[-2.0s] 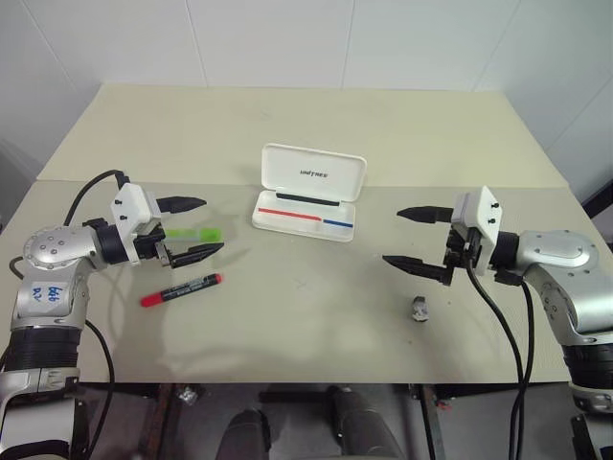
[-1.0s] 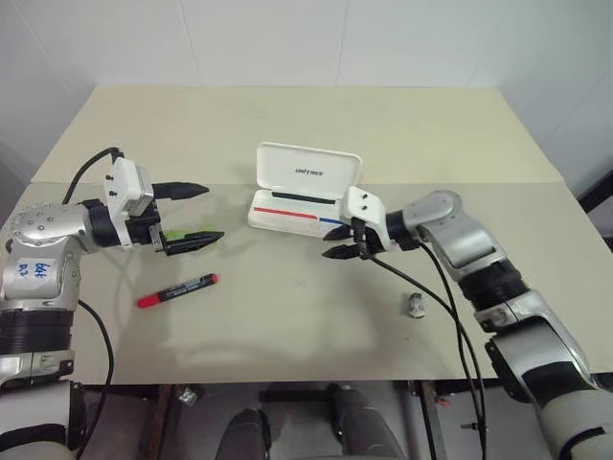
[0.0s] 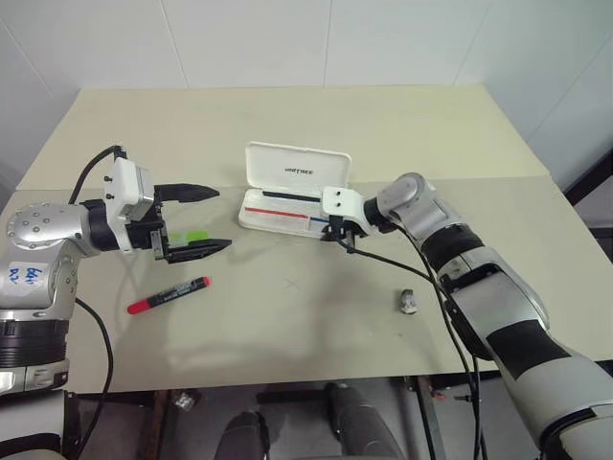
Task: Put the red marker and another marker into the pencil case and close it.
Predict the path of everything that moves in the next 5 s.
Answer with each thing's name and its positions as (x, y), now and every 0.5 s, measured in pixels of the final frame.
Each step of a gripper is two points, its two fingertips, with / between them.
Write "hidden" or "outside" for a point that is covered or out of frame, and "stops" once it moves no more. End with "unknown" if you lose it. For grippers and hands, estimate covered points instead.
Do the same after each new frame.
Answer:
white pencil case: (294, 191) (301, 209) (314, 251) (314, 251) (313, 251) (315, 251) (318, 250) (319, 250) (322, 250) stops
red and black marker: (170, 295) (172, 294) (175, 291) (175, 291) (175, 291) (176, 287) (178, 281) (186, 271) (238, 269) (290, 253) (311, 257)
green highlighter: (174, 239) (177, 238) (180, 236) (180, 236) (180, 236) (183, 234) (188, 232) (190, 231) (189, 232) hidden hidden
small grey and white eraser: (408, 302) (411, 303) (413, 304) (413, 304) (413, 304) (414, 304) (417, 305) (418, 306) stops
left gripper: (220, 194)/(232, 241) (221, 221)/(230, 267) (227, 219)/(236, 265) (223, 224)/(231, 270) (215, 231)/(223, 277) (192, 253)/(198, 290) (176, 265)/(180, 289) (183, 266)/(186, 278) (236, 263)/(238, 277) (285, 249)/(286, 262) (306, 250)/(307, 268)
right gripper: (322, 230)/(321, 239) (337, 248)/(336, 256) (352, 294)/(351, 303) (345, 275)/(348, 301) (335, 251)/(344, 298) (340, 220)/(341, 273) (344, 204)/(340, 259) (350, 200)/(344, 255) (362, 203)/(353, 255) (380, 216)/(368, 267) (386, 222)/(372, 273)

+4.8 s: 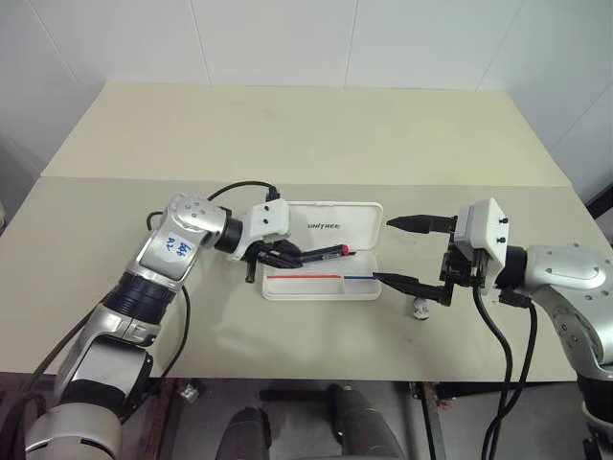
red and black marker: (309, 256) (314, 258) stops
green highlighter: hidden hidden hidden (194, 230) (198, 229) (201, 229) (204, 229) (203, 232) (196, 234) (217, 248) (257, 262)
left gripper: (301, 251)/(303, 265) (313, 249)/(313, 273) (305, 244)/(302, 281) (240, 237)/(235, 280) (188, 224)/(186, 262) (197, 223)/(197, 253) (207, 223)/(209, 243) (209, 225)/(211, 241) (203, 227)/(202, 243) (223, 239)/(220, 256) (262, 253)/(259, 270)
right gripper: (386, 222)/(372, 274) (387, 220)/(372, 271) (383, 215)/(368, 267) (369, 203)/(357, 257) (361, 193)/(348, 250) (362, 191)/(348, 248) (363, 189)/(348, 247) (363, 187)/(348, 245) (359, 189)/(345, 245) (359, 197)/(346, 252) (364, 207)/(351, 263)

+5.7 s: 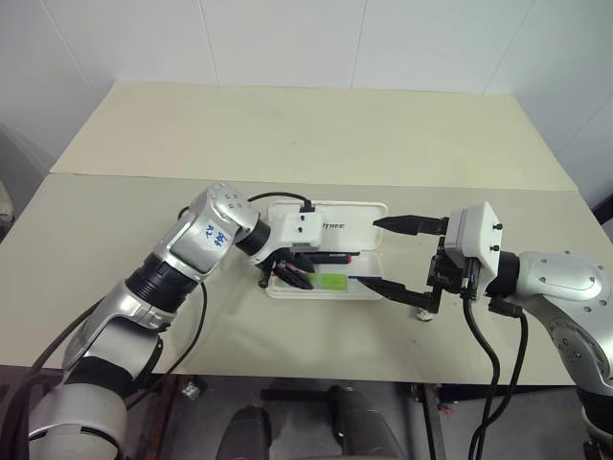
small grey and white eraser: (424, 309) (424, 309) (424, 309) (424, 309) (424, 309) (423, 307) (409, 293) (364, 266) (356, 283) stops
left gripper: (315, 271)/(313, 288) (321, 268)/(317, 292) (325, 254)/(315, 293) (312, 240)/(300, 286) (298, 239)/(286, 286) (289, 236)/(276, 284) (283, 233)/(270, 283) (277, 238)/(266, 288) (270, 237)/(262, 288) (265, 232)/(258, 284) (256, 228)/(252, 266)
right gripper: (373, 222)/(357, 278) (372, 222)/(356, 277) (389, 223)/(368, 271) (418, 242)/(389, 275) (425, 276)/(399, 300) (425, 294)/(403, 312) (408, 284)/(401, 297) (363, 260)/(361, 273) (352, 271)/(351, 288) (341, 245)/(345, 285) (348, 212)/(350, 262)

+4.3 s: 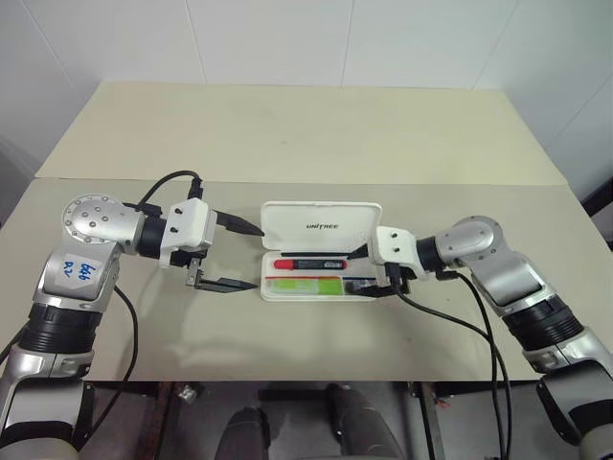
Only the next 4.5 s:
white pencil case: (321, 251) (321, 251) (321, 251) (322, 251) (326, 251) (329, 258) (329, 269) (327, 274) stops
left gripper: (265, 235)/(258, 287) (264, 229)/(258, 281) (245, 227)/(243, 245) (238, 211)/(238, 215) (259, 196)/(258, 199) (293, 206)/(292, 210) (310, 249)/(308, 253) (313, 274)/(312, 278) (263, 241)/(268, 258) (230, 215)/(248, 253)
right gripper: (347, 258)/(350, 292) (333, 226)/(338, 275) (370, 191)/(368, 243) (381, 190)/(376, 242) (378, 204)/(372, 255) (381, 204)/(374, 254) (381, 201)/(372, 250) (376, 203)/(365, 251) (375, 209)/(365, 258) (395, 219)/(385, 267)

